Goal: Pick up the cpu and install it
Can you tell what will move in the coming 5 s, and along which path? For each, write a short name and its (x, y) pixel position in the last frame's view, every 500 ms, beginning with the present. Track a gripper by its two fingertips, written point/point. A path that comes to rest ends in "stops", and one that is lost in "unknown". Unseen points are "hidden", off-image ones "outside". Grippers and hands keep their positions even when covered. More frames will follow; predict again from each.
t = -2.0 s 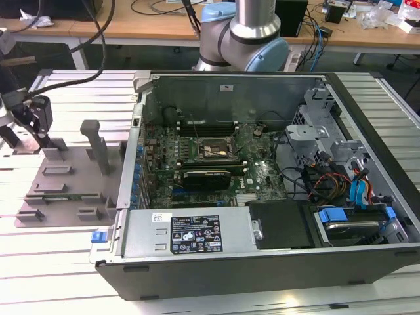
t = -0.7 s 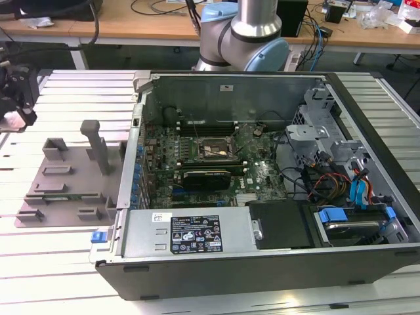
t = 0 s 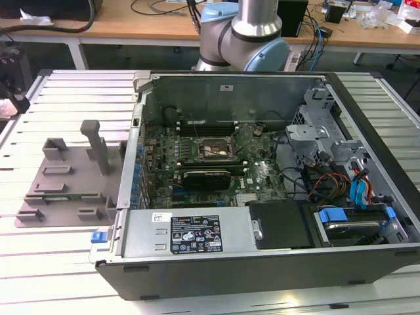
silver square CPU: (4, 110) (1, 98) (0, 91) hidden hidden hidden hidden hidden (2, 60) (9, 61) (16, 61)
gripper: (27, 114)/outside (22, 106)/outside (14, 93)/outside (6, 80)/outside outside outside (5, 67)/outside (13, 67)/outside (24, 67)/outside (32, 67)/outside (39, 67)/(6, 68)

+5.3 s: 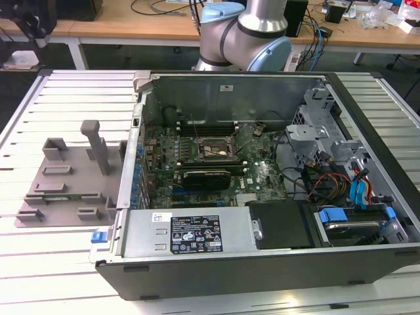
silver square CPU: (21, 61) (36, 61) (53, 61) (72, 61) (90, 61) (112, 61) (137, 61) (158, 62) (183, 62) (200, 62) (216, 62)
gripper: (47, 67)/(14, 68) (63, 67)/(30, 67) (79, 67)/(46, 67) (91, 67)/(59, 67) (111, 67)/(79, 67) (129, 67)/(97, 67) (155, 67)/(123, 67) (179, 67)/(148, 67) (196, 67)/(165, 67) (211, 67)/(181, 67) (231, 67)/(201, 67)

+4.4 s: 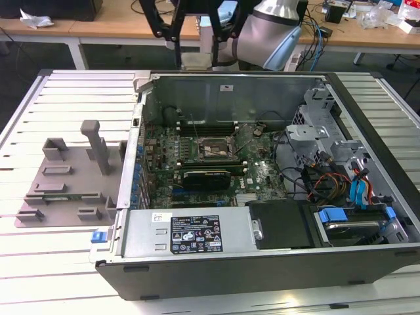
silver square CPU: (196, 62) (213, 62) (224, 65) (225, 70) (226, 76) (227, 82) (227, 89) (225, 99) (224, 105) (224, 111) (222, 117)
gripper: (209, 67)/(179, 67) (228, 67)/(198, 67) (242, 67)/(212, 67) (244, 67)/(215, 68) (243, 76)/(214, 76) (241, 86)/(213, 87) (240, 93)/(213, 93) (238, 101)/(212, 101) (237, 107)/(211, 108) (235, 115)/(210, 115) (234, 121)/(210, 121)

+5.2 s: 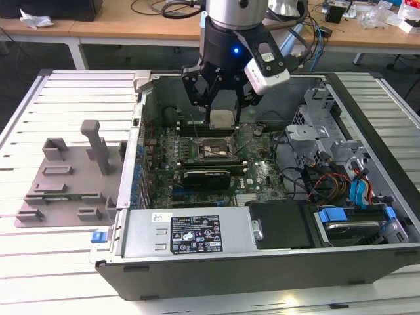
silver square CPU: (222, 119) (221, 117) (221, 113) (220, 110) (219, 114) (218, 118) (218, 121) (217, 126) (216, 132) stops
gripper: (234, 122)/(209, 122) (234, 122)/(209, 122) (232, 116)/(209, 116) (231, 112)/(208, 112) (230, 115)/(207, 115) (229, 119)/(207, 119) (228, 123)/(207, 123) (228, 128)/(206, 128) (227, 135)/(206, 135) stops

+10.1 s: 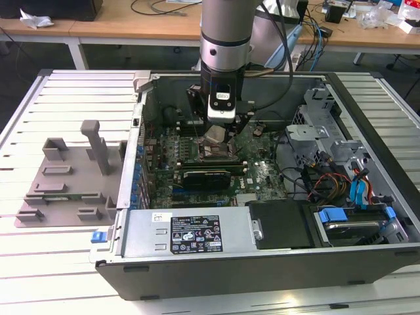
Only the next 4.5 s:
gripper: (226, 141)/(209, 132) (226, 141)/(209, 132) (226, 141)/(209, 132) (225, 142)/(210, 132) (225, 143)/(211, 131) (224, 144)/(213, 131) (223, 145)/(214, 131) (221, 145)/(216, 131) stops

